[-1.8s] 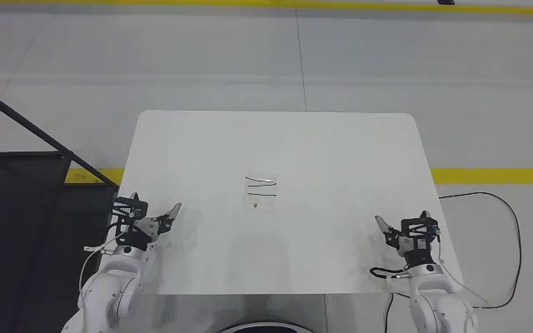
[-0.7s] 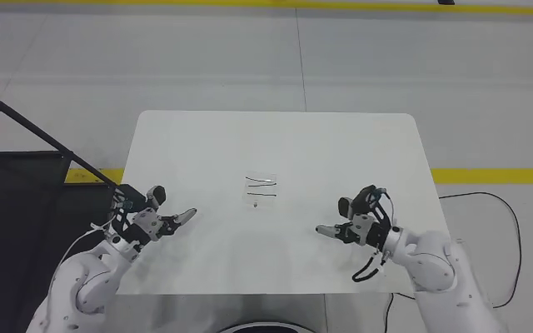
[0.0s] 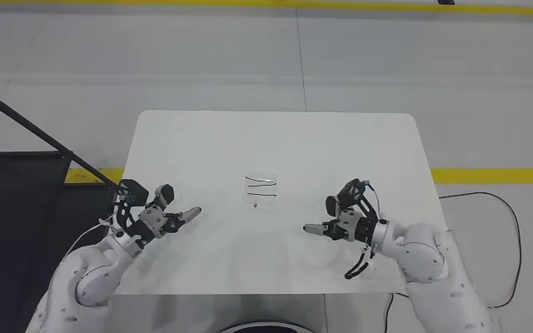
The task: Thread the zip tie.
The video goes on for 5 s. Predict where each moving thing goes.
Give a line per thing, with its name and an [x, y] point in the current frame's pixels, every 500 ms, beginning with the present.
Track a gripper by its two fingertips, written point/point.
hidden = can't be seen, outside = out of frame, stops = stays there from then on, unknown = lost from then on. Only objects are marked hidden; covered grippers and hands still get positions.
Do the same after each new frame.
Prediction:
black zip tie: [262, 186] [262, 186] [262, 186] [262, 186] [262, 186] [262, 186] [264, 189] [265, 192] [266, 196] [264, 205] [255, 222]
robot's left gripper: [168, 187]/[201, 211] [180, 185]/[199, 198] [183, 185]/[202, 196] [185, 184]/[204, 193] [185, 184]/[204, 193] [185, 184]/[204, 193] [185, 184]/[204, 193] [185, 184]/[204, 193] [195, 189]/[211, 210] [211, 196]/[224, 229] [227, 194]/[235, 234]
robot's right gripper: [304, 229]/[328, 201] [277, 202]/[304, 192] [271, 200]/[302, 192] [263, 186]/[295, 188] [270, 183]/[283, 184] [271, 182]/[279, 183] [273, 182]/[274, 182] [275, 179]/[276, 179] [281, 192]/[281, 192] [277, 202]/[277, 202] [269, 213]/[270, 212]

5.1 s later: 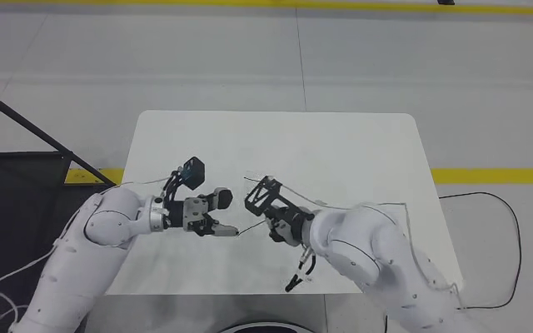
black zip tie: [253, 226] [251, 229] [247, 230] [241, 228] [242, 226] [242, 226] [236, 211] [236, 203] [236, 194] [237, 190] [238, 188]
robot's left gripper: [230, 194]/[236, 236] [233, 200]/[234, 246] [241, 202]/[242, 247] [250, 213]/[251, 230] [252, 219]/[252, 222] [251, 219]/[251, 219] [244, 201]/[244, 201] [241, 192]/[241, 192] [237, 180]/[237, 180] [242, 177]/[242, 178] [240, 174]/[240, 174]
robot's right gripper: [266, 219]/[267, 218] [258, 229]/[258, 229] [256, 223]/[256, 223] [251, 221]/[252, 221] [250, 221]/[250, 221] [246, 224]/[253, 214] [241, 242]/[278, 195] [235, 235]/[271, 193] [229, 230]/[265, 191] [228, 209]/[247, 191] [231, 202]/[239, 194]

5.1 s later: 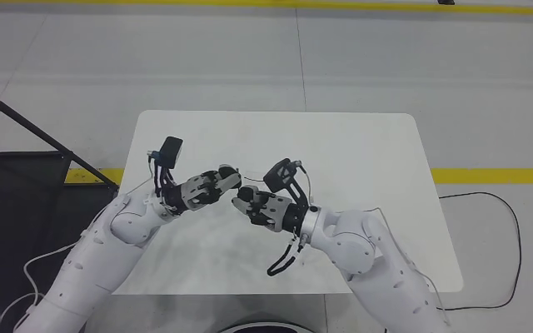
black zip tie: [238, 187] [239, 187] [239, 187] [239, 186] [239, 186] [239, 186] [238, 186] [224, 179] [218, 174] stops
robot's left gripper: [241, 174]/[241, 174] [241, 173]/[241, 174] [241, 167]/[241, 181] [243, 170]/[242, 179] [242, 174]/[242, 175] [242, 173]/[242, 175] [241, 173]/[241, 173] [220, 161]/[220, 161] stops
robot's right gripper: [231, 202]/[239, 194] [235, 197]/[235, 197] [235, 197]/[236, 197] [236, 197]/[236, 197] [235, 198]/[236, 197] [235, 198]/[235, 198] [235, 198]/[236, 197] [259, 214]/[292, 195] [258, 221]/[294, 200] [259, 204]/[292, 200] [265, 197]/[280, 197]

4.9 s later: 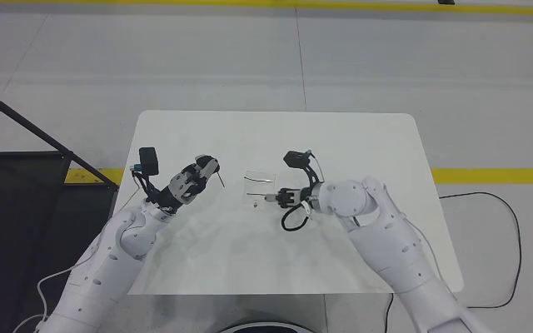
black zip tie: [217, 172] [217, 172] [217, 172] [217, 172] [217, 172] [218, 173] [223, 176] [227, 179] [234, 183] [238, 185] [240, 184]
black zip tie: [261, 195] [261, 195] [262, 195] [263, 194] [264, 193] [266, 198] [264, 205] [261, 207] [258, 197] [258, 185] [258, 181]
robot's left gripper: [216, 158]/[217, 159] [216, 158]/[217, 159] [216, 158]/[217, 159] [217, 158]/[217, 159] [217, 158]/[217, 159] [217, 158]/[217, 159] [221, 162]/[221, 162] [226, 166]/[227, 166] [234, 170]/[234, 171] [239, 172]/[239, 172] [240, 171]/[241, 171]
robot's right gripper: [264, 198]/[281, 198] [266, 194]/[279, 195] [269, 194]/[276, 195] [271, 193]/[274, 193] [274, 193]/[274, 193] [278, 195]/[278, 195] [286, 206]/[286, 206] [279, 210]/[279, 210] [276, 201]/[276, 201] [274, 188]/[274, 188] [274, 186]/[274, 186]

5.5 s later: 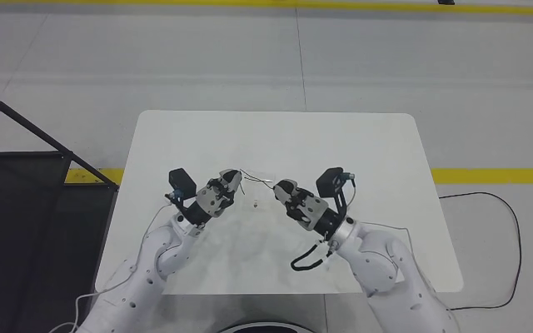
robot's right gripper: [274, 186]/[274, 186] [272, 186]/[272, 185] [272, 187]/[272, 187] [271, 185]/[271, 185] [271, 183]/[271, 183] [269, 183]/[269, 183] [265, 189]/[265, 188] [262, 193]/[262, 193] [262, 195]/[262, 194] [263, 191]/[264, 190] [267, 190]/[267, 190]

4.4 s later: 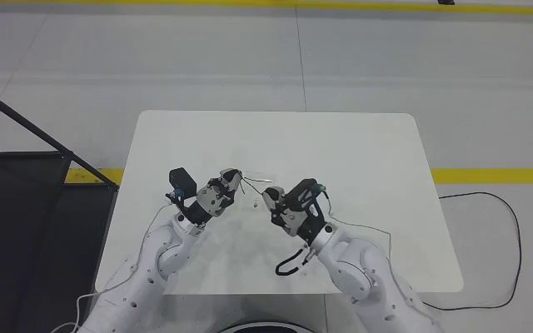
robot's left gripper: [241, 170]/[241, 170] [241, 170]/[241, 170] [241, 170]/[241, 170] [243, 172]/[243, 172] [243, 172]/[243, 173] [243, 172]/[243, 173] [243, 172]/[243, 173] [243, 172]/[243, 173] [243, 172]/[243, 173] [247, 179]/[247, 179] [244, 176]/[244, 177]
robot's right gripper: [263, 192]/[263, 192] [267, 190]/[267, 190] [266, 189]/[266, 188] [268, 183]/[268, 182] [263, 186]/[264, 186] [258, 188]/[259, 188] [255, 194]/[255, 193] [255, 199]/[256, 198] [256, 196]/[257, 195] [261, 188]/[261, 188] [257, 196]/[257, 195]

